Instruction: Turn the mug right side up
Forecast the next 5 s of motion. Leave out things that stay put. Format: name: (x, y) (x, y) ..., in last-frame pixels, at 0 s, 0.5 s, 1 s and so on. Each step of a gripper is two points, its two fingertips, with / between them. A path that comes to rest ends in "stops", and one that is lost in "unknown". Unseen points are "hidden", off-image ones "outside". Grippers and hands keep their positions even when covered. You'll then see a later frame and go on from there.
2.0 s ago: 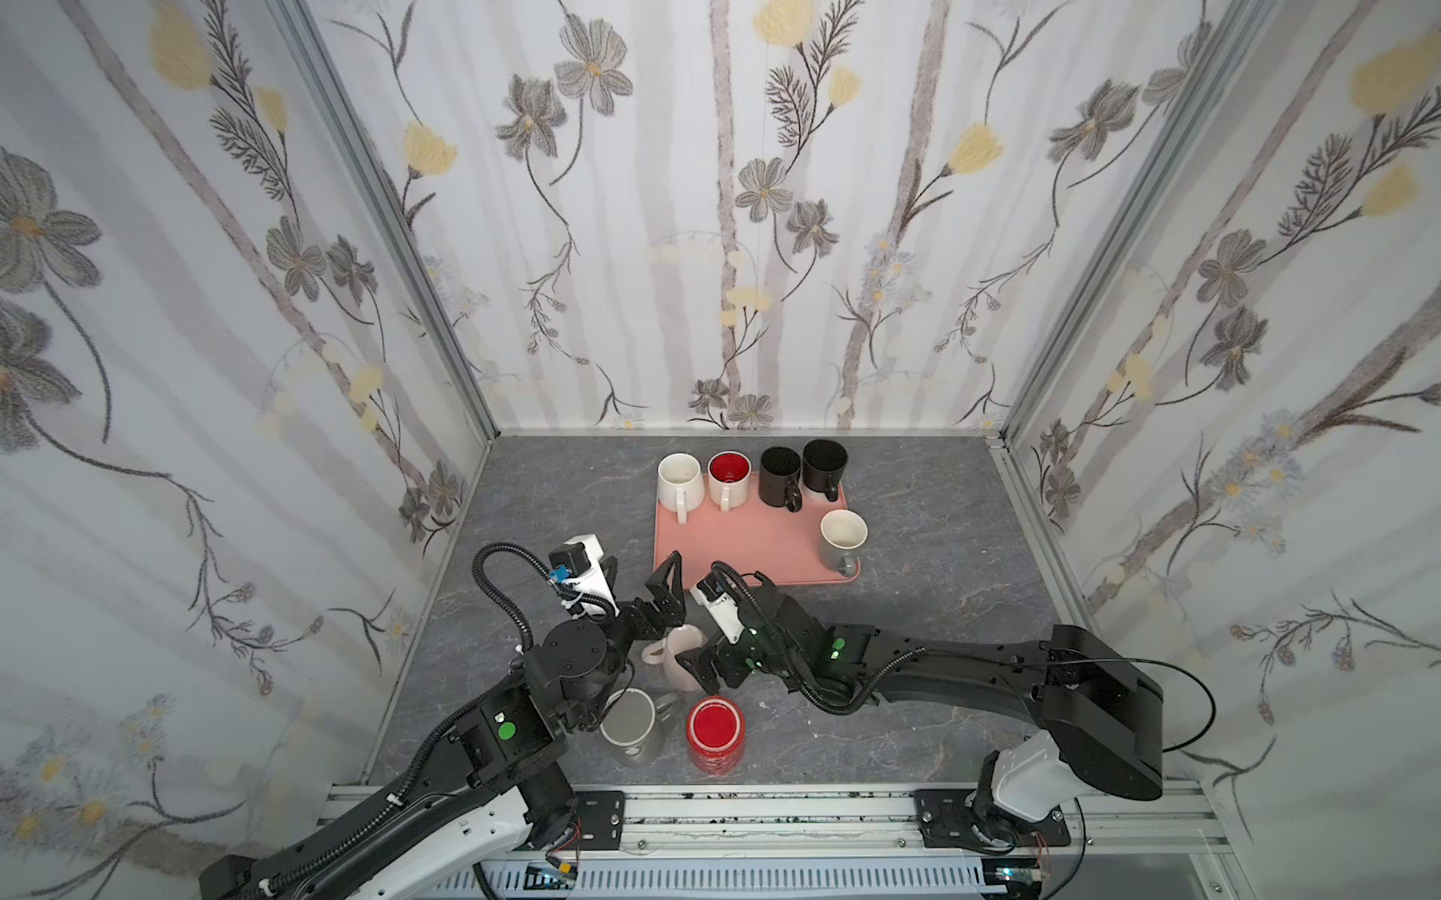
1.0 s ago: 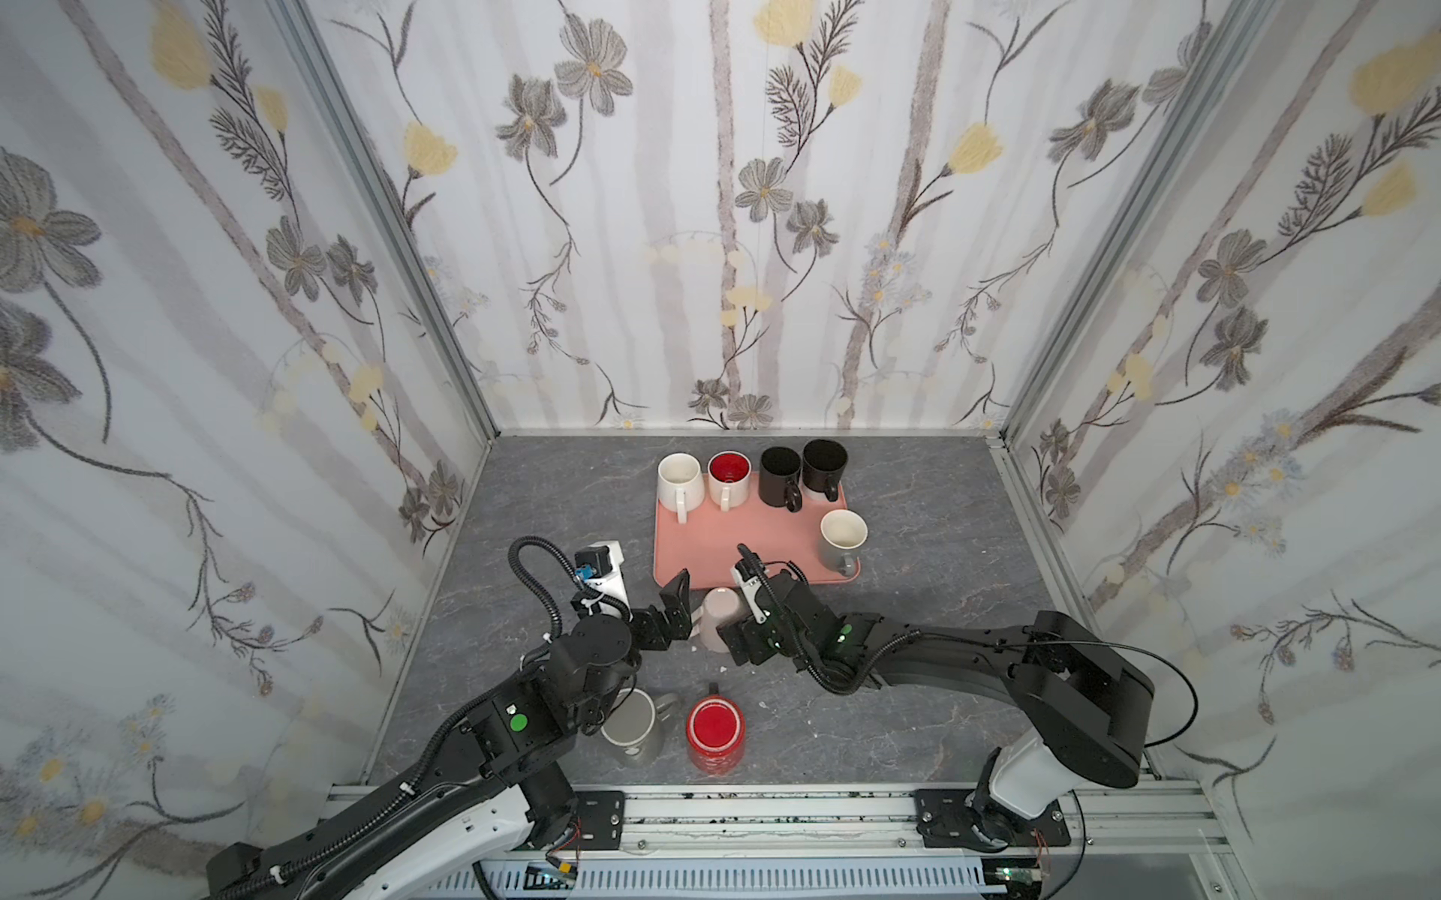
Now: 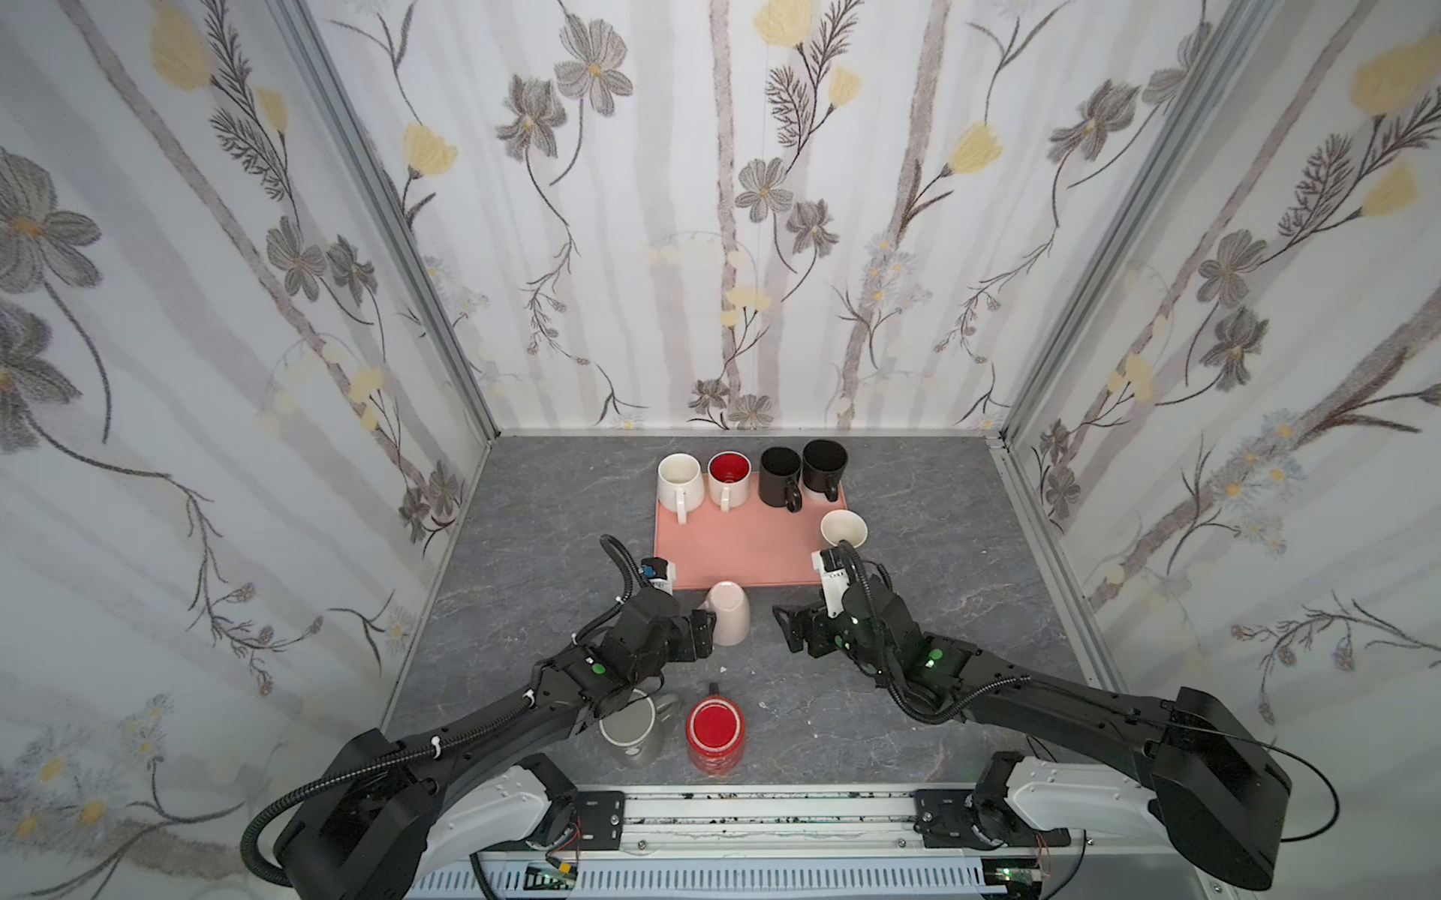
right gripper: (772, 610)/(790, 610) (788, 598)/(808, 605) (806, 583)/(819, 597) stops

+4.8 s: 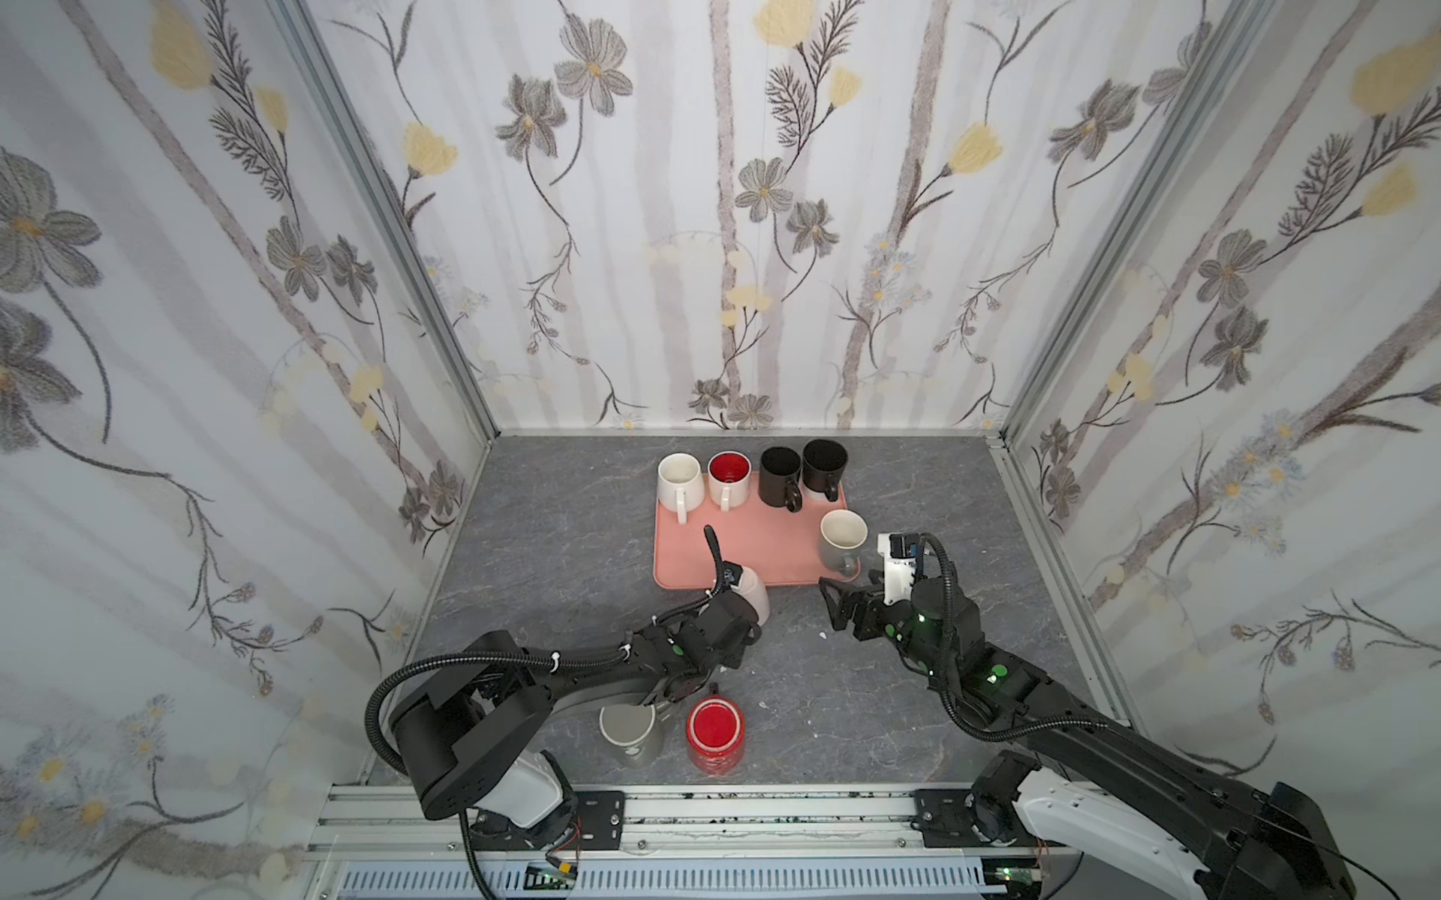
pale pink mug: (745, 601) (763, 612) (769, 601) (776, 593) (789, 593) stops
left gripper: (732, 625)/(725, 617) (741, 628)/(734, 619) (749, 618)/(741, 611) (756, 610)/(748, 604) (767, 606)/(758, 599) (768, 603)/(759, 597) (766, 601)/(757, 594) (763, 595)/(732, 579) (773, 607)/(748, 585) (771, 610)/(758, 599) (768, 610)/(759, 601)
right gripper: (819, 580)/(833, 592) (808, 583)/(822, 598) (799, 585)/(814, 603) (787, 596)/(808, 598) (770, 613)/(807, 581) (769, 610)/(803, 582) (770, 604)/(800, 585) (774, 604)/(802, 585) (775, 612)/(804, 588) stops

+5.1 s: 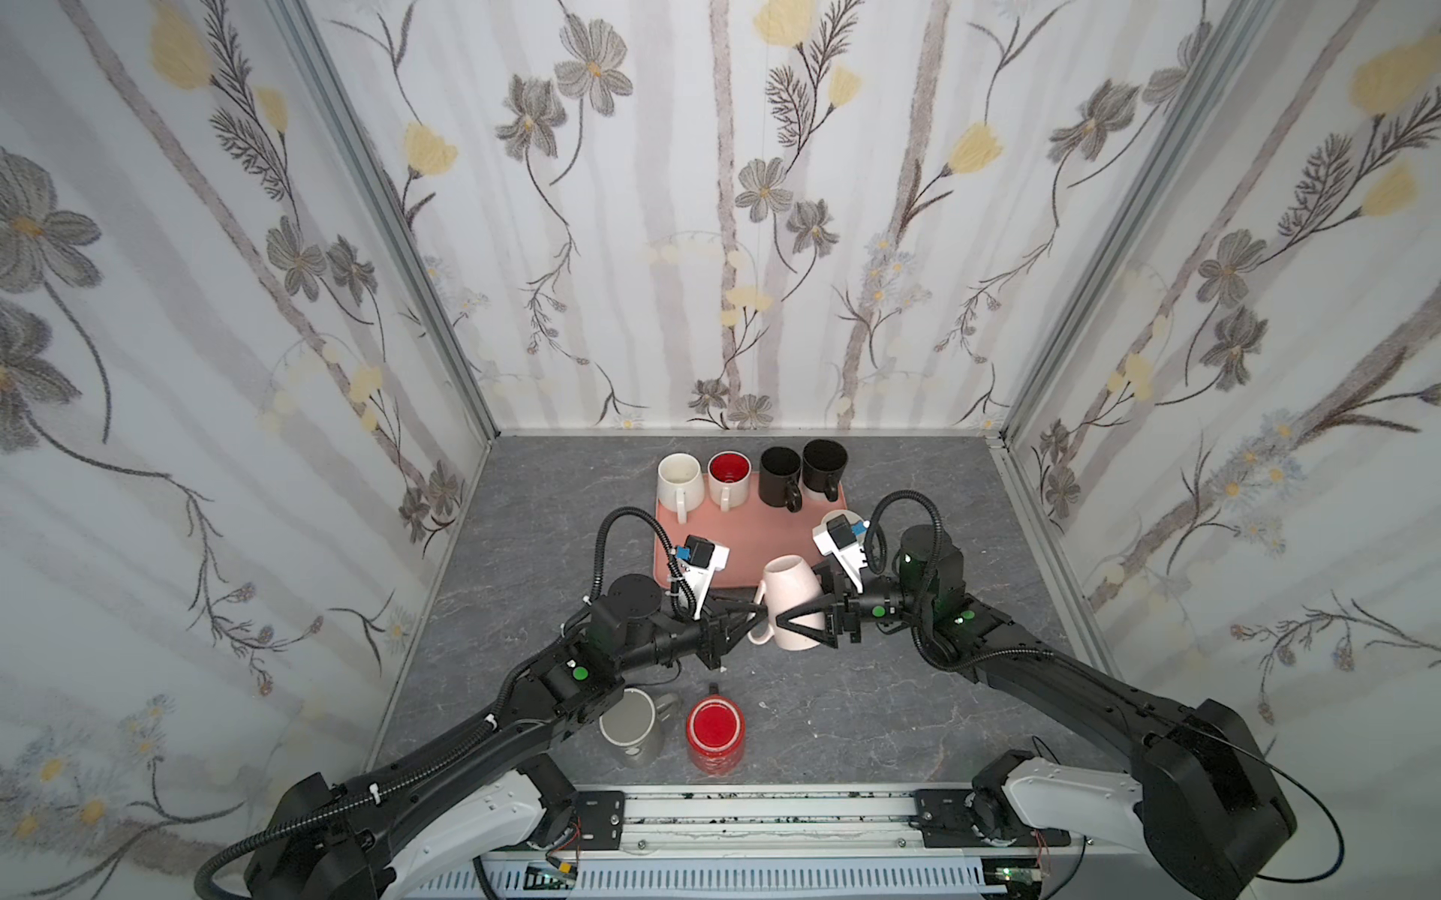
pale pink mug: (788, 603) (788, 580) (778, 538) (762, 483) (759, 469) (762, 468) (783, 456) (782, 520) (785, 543) stops
left gripper: (768, 610)/(759, 601) (765, 590)/(756, 585) (755, 554)/(745, 551) (742, 507)/(730, 505) (739, 498)/(727, 495) (740, 499)/(724, 492) (725, 505)/(683, 498) (702, 536)/(648, 537) (688, 546)/(636, 548) stops
right gripper: (775, 619)/(804, 592) (800, 571)/(826, 539) (804, 554)/(822, 525) (793, 560)/(801, 537) (755, 543)/(766, 517) (748, 527)/(757, 512) (769, 504)/(778, 497) (793, 550)/(802, 541) (799, 570)/(808, 561) (802, 565)/(811, 556) (791, 570)/(814, 556)

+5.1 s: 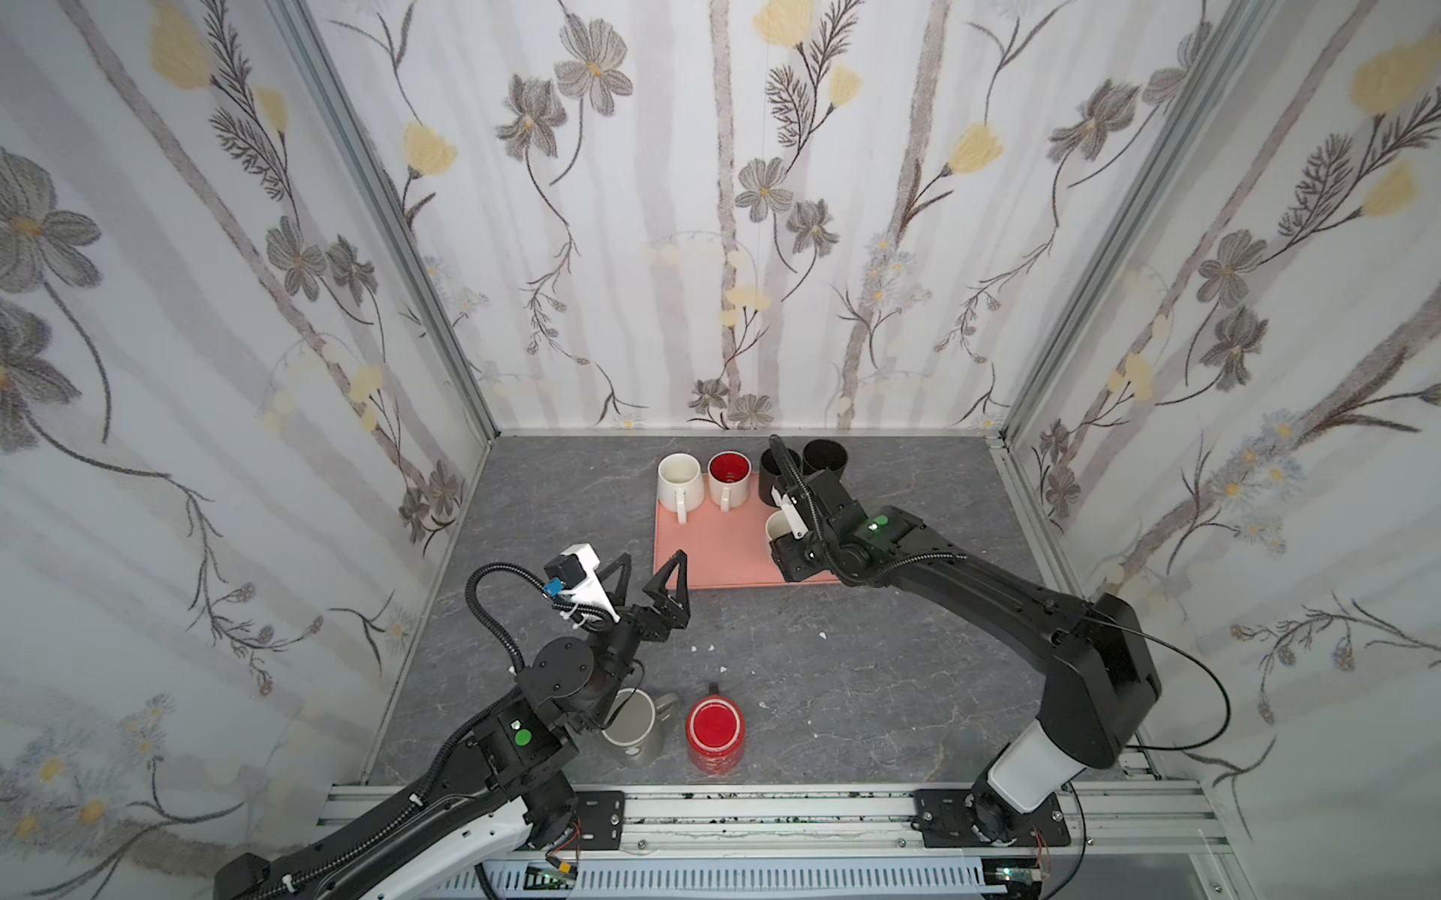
red mug: (714, 733) (714, 733) (716, 730) (729, 714) (757, 671) (763, 661) (769, 666) (779, 674) (785, 677) stops
left gripper: (680, 549)/(626, 553) (668, 553)/(612, 561) (668, 559)/(611, 568) (676, 562)/(618, 571) (721, 571)/(680, 584) (731, 607)/(721, 601) (740, 664)/(736, 627) (749, 690)/(745, 655) (759, 694)/(751, 668) (768, 693)/(759, 675) (772, 689)/(763, 677)
right gripper: (788, 571)/(815, 556) (718, 695)/(747, 675) (709, 741)/(739, 701) (721, 742)/(754, 685) (788, 688)/(811, 669) (801, 655)/(821, 664) (803, 649)/(822, 659) (810, 637)/(828, 649) (814, 625)/(832, 639) stops

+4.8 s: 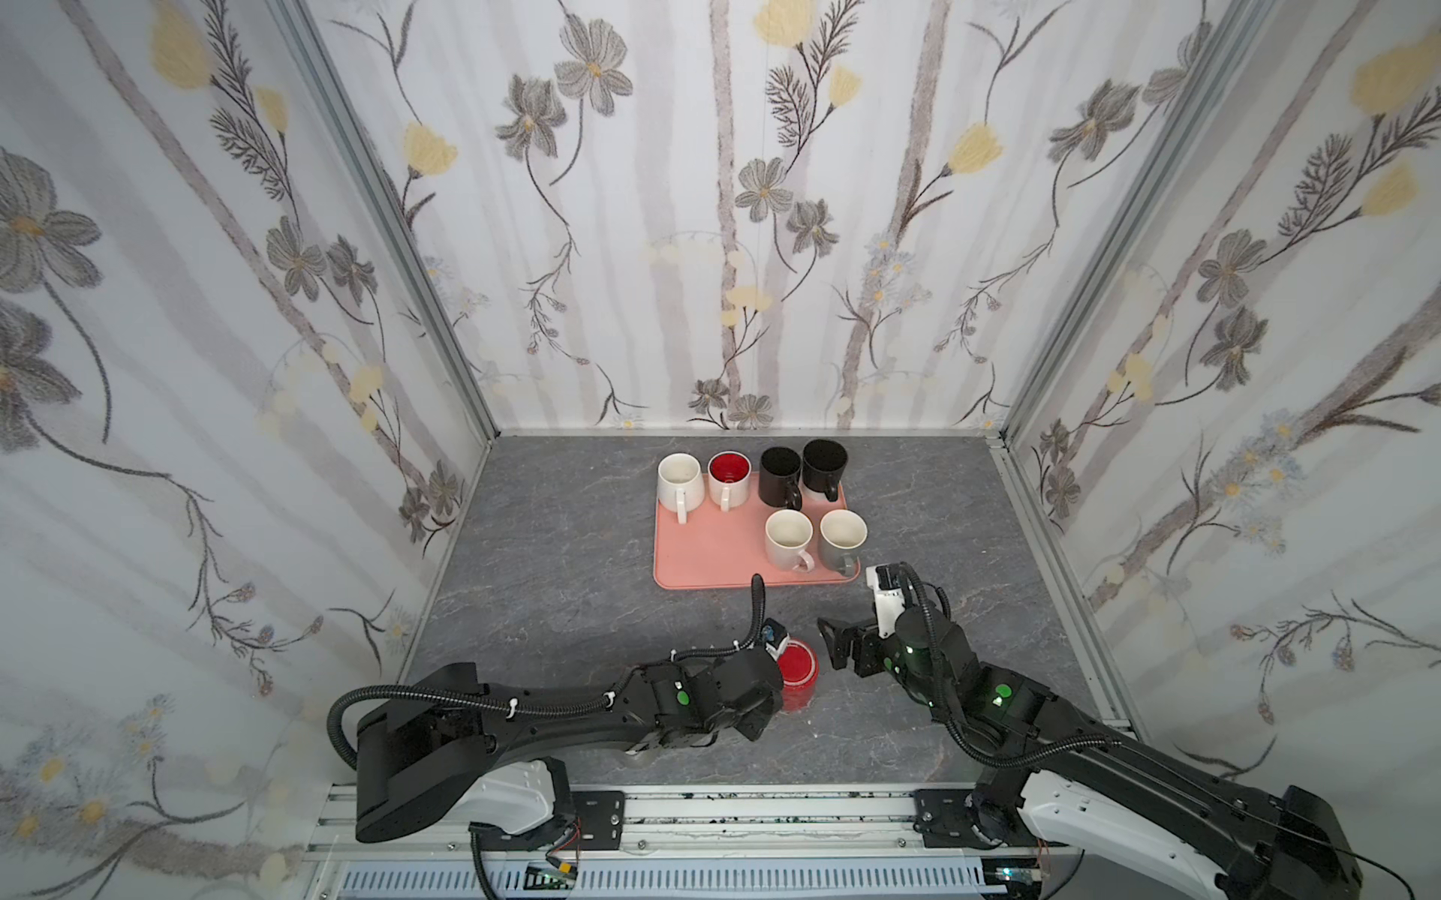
red mug: (790, 675) (794, 671) (793, 668) (791, 663) (788, 659) (785, 647) (763, 592) (741, 518) (739, 493) stops
left gripper: (770, 691)/(761, 677) (774, 687)/(765, 677) (774, 685)/(765, 676) (773, 683)/(764, 674) (771, 681)/(762, 672) (768, 670)/(759, 662) (751, 619)/(740, 614) (736, 553)/(724, 550) (733, 534)/(722, 531) (734, 539)/(723, 536) (732, 542)/(698, 527)
right gripper: (817, 619)/(833, 634) (817, 617)/(833, 631) (819, 613)/(835, 627) (821, 608)/(838, 623) (821, 605)/(840, 621) (821, 603)/(845, 616) (815, 592)/(848, 589) (774, 585)/(800, 563) (748, 576)/(760, 545) (744, 558)/(753, 538) (748, 548)/(755, 539)

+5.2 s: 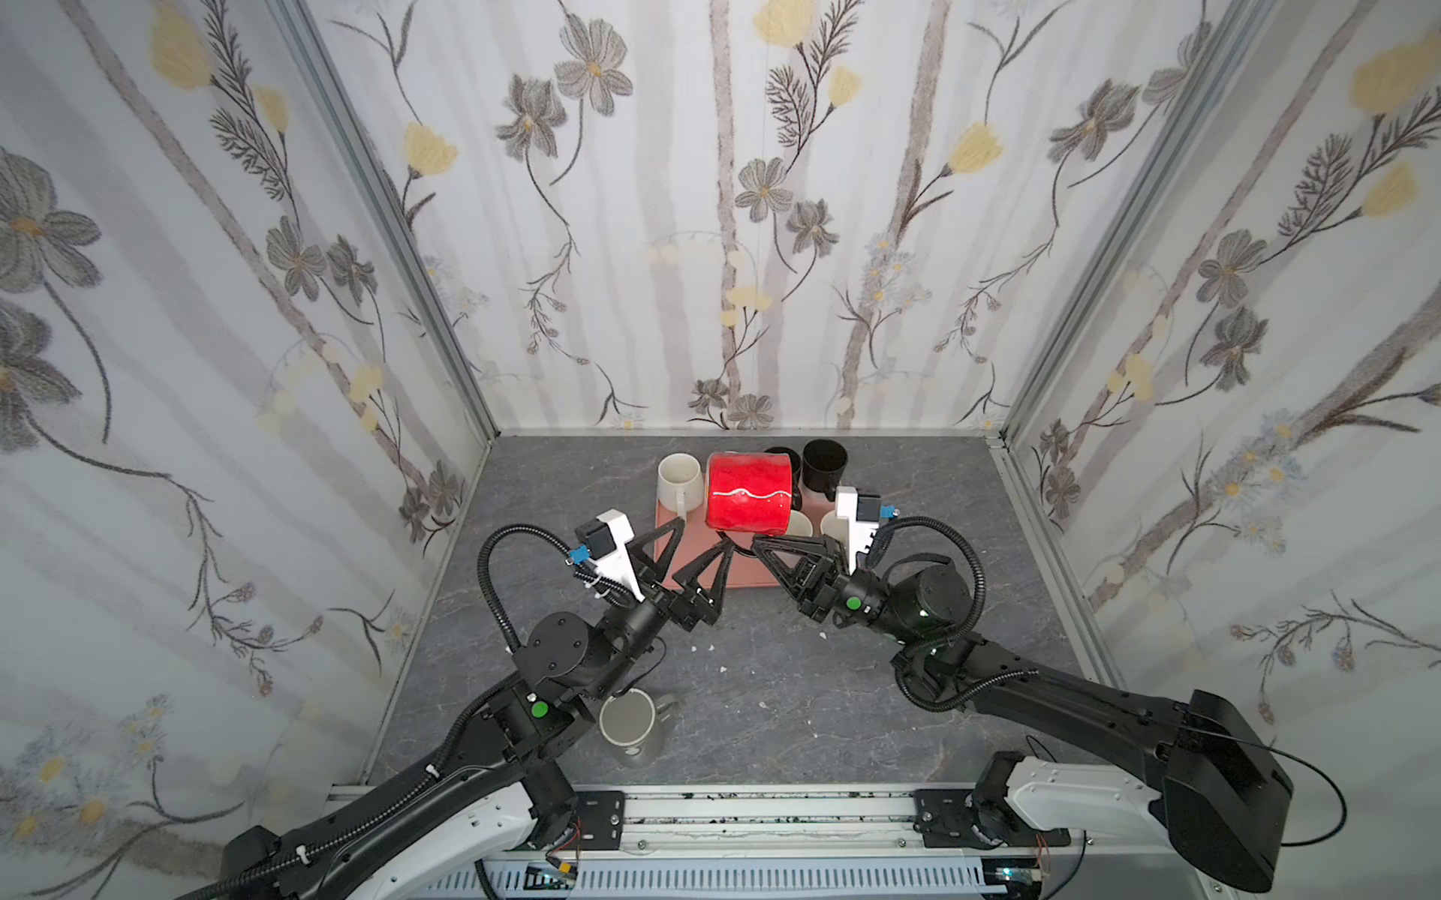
red mug: (750, 495) (754, 522) (729, 549) stops
gray mug: (633, 722) (633, 722) (633, 722) (633, 722) (633, 722) (633, 722) (632, 723) (630, 725) (629, 724) (673, 691) (734, 596)
left gripper: (729, 542)/(680, 520) (687, 560)/(637, 549) (676, 567)/(625, 555) (678, 569)/(626, 558) (676, 567)/(624, 558) (655, 565)/(601, 561) (639, 564)/(587, 569) (635, 562)/(581, 570) (634, 563)/(580, 571) (640, 564)/(586, 571) (685, 570)/(632, 567)
right gripper: (752, 547)/(759, 538) (763, 565)/(772, 558) (740, 580)/(749, 573) (743, 576)/(752, 570) (736, 588)/(757, 573) (690, 644)/(722, 629) (667, 710)/(699, 680) (656, 731)/(671, 701) (656, 724)/(665, 708) (696, 701)/(705, 689) (755, 619)/(764, 610)

